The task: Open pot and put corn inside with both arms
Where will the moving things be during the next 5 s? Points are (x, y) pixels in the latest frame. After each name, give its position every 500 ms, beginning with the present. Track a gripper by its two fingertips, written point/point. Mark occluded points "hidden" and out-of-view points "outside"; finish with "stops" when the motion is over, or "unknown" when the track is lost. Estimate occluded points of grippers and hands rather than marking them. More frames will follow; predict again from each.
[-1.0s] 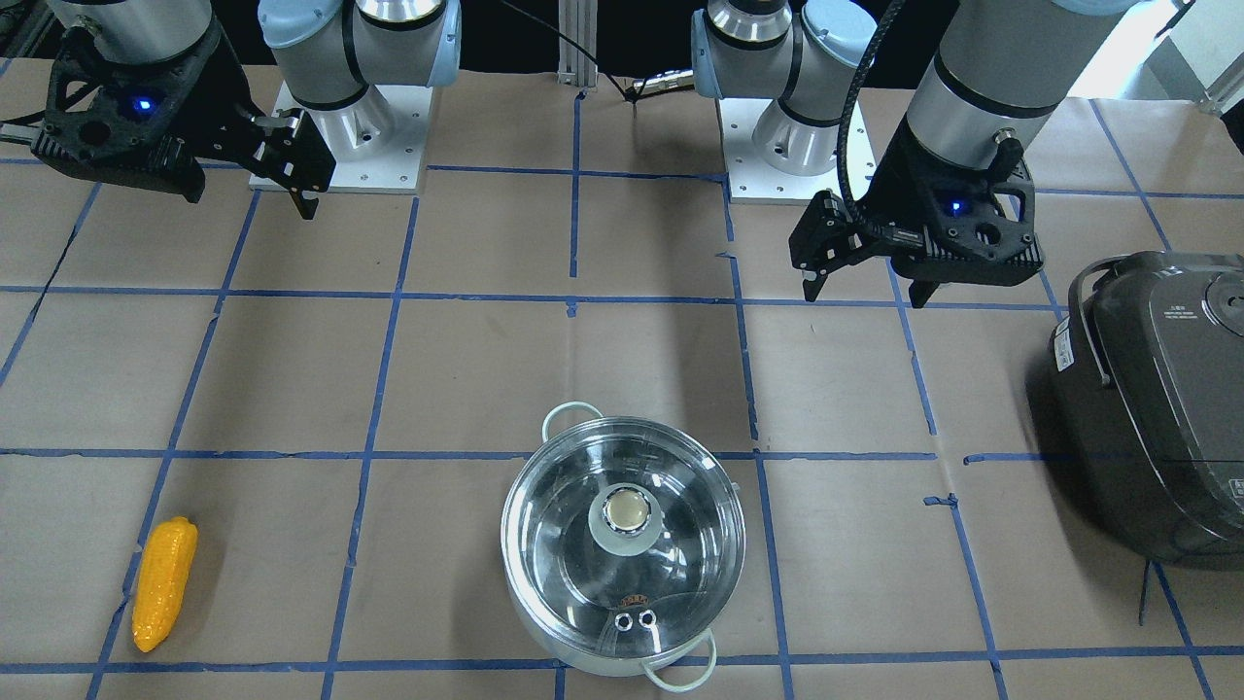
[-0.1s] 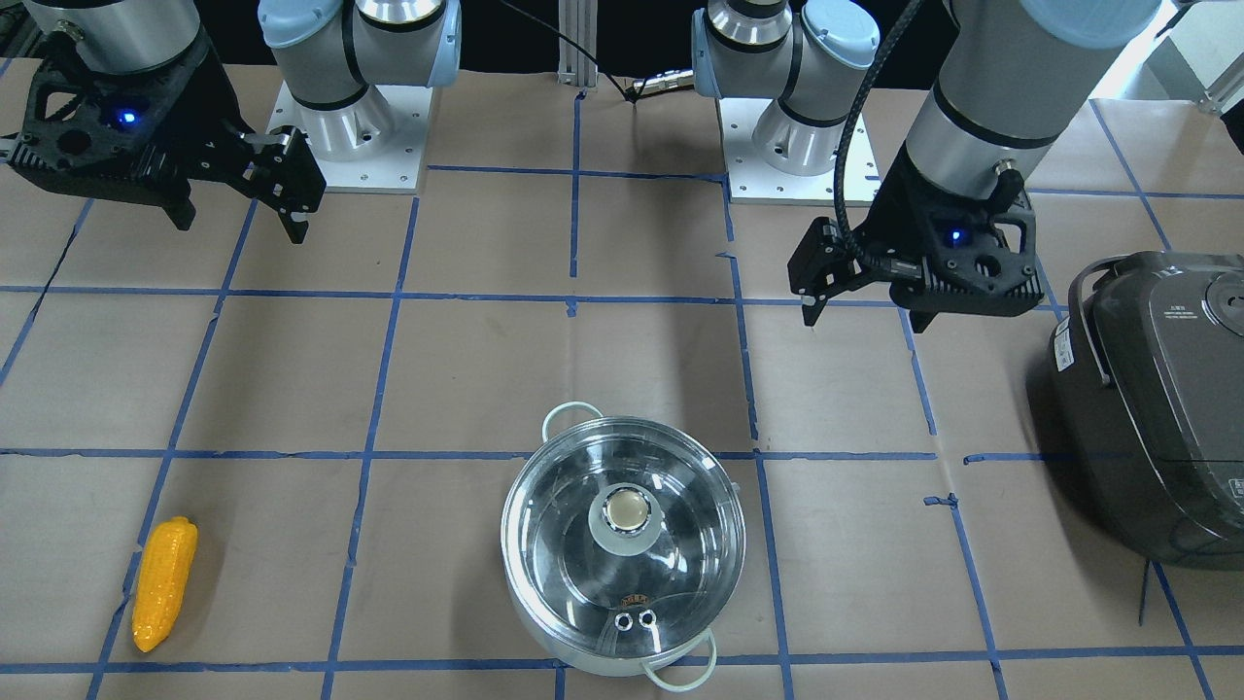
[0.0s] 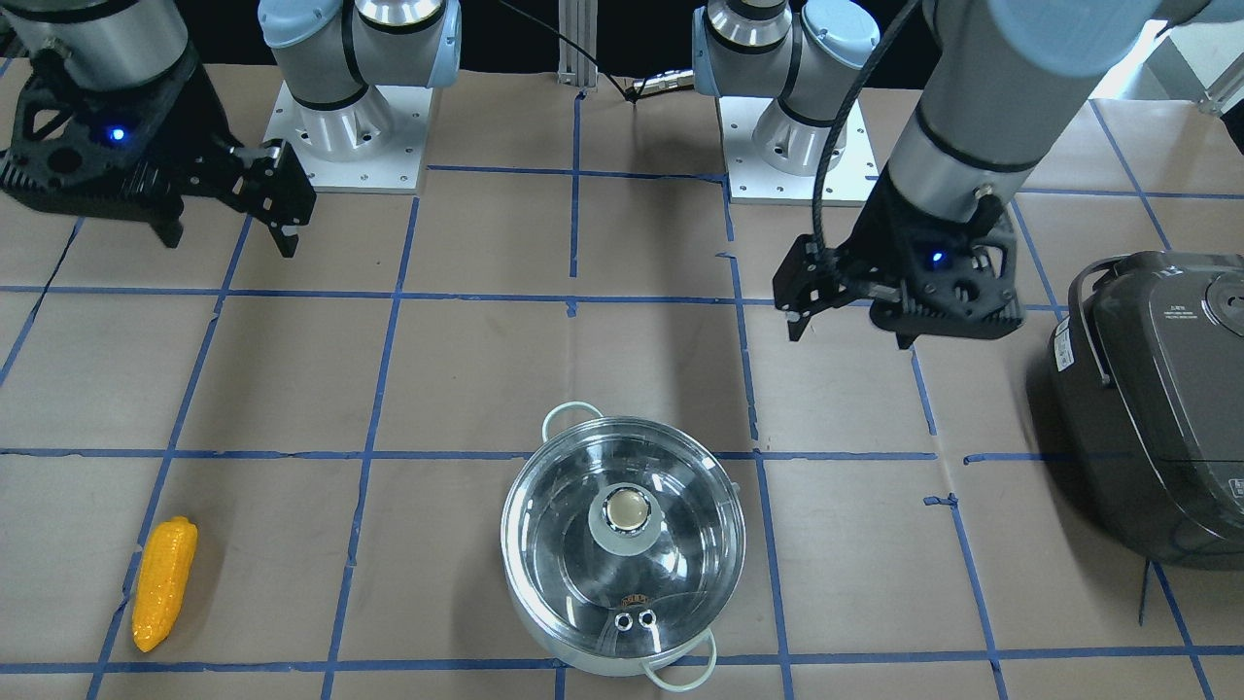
glass pot lid: (624, 535) (624, 535) (624, 535) (624, 535) (624, 535) (651, 526) (713, 506) (770, 508) (820, 540) (871, 572) (884, 587)
yellow corn cob: (163, 581) (163, 581) (163, 581) (163, 581) (163, 581) (165, 585) (167, 593) (237, 593) (397, 585) (556, 577) (621, 572)
robot's left gripper: (890, 343)/(792, 336) (751, 439)/(653, 431) (679, 487)/(585, 478) (671, 507)/(580, 499) (665, 516)/(582, 508) (648, 516)/(599, 512) (692, 462)/(639, 458) (862, 487)/(806, 485) (982, 534)/(932, 532) (947, 566)/(903, 564) (915, 574)/(875, 573)
robot's right gripper: (290, 257)/(182, 247) (161, 380)/(42, 380) (156, 519)/(56, 525) (196, 584)/(109, 590) (215, 573)/(145, 577) (196, 570)/(158, 572) (162, 585)/(121, 587) (308, 573)/(259, 579) (566, 526)/(522, 526) (649, 540)/(610, 539) (647, 543)/(610, 543)

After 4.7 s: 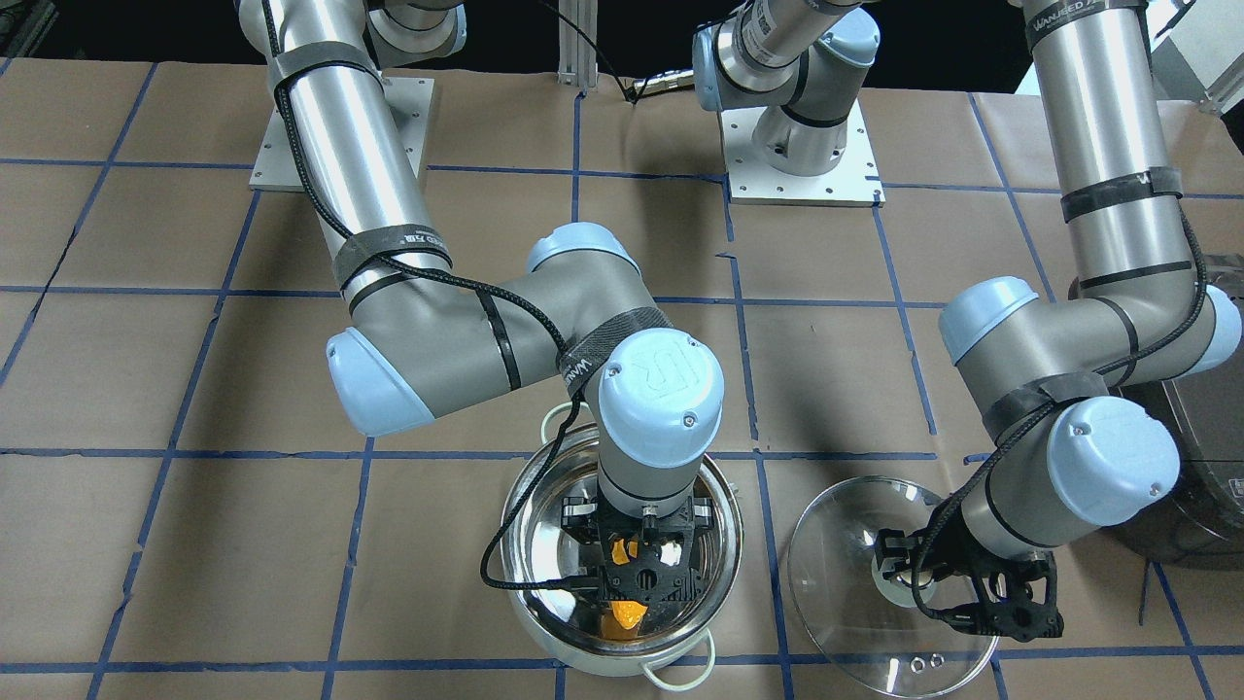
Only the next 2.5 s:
robot's left gripper: (929, 572)/(887, 570) (914, 573)/(873, 572) (958, 539)/(878, 537) (949, 438)/(860, 434) (930, 330)/(837, 323) (924, 321)/(831, 313)
robot's right gripper: (652, 544)/(614, 544) (644, 542)/(607, 541) (654, 509)/(565, 509) (520, 377)/(415, 370) (389, 252)/(302, 248) (368, 232)/(270, 227)

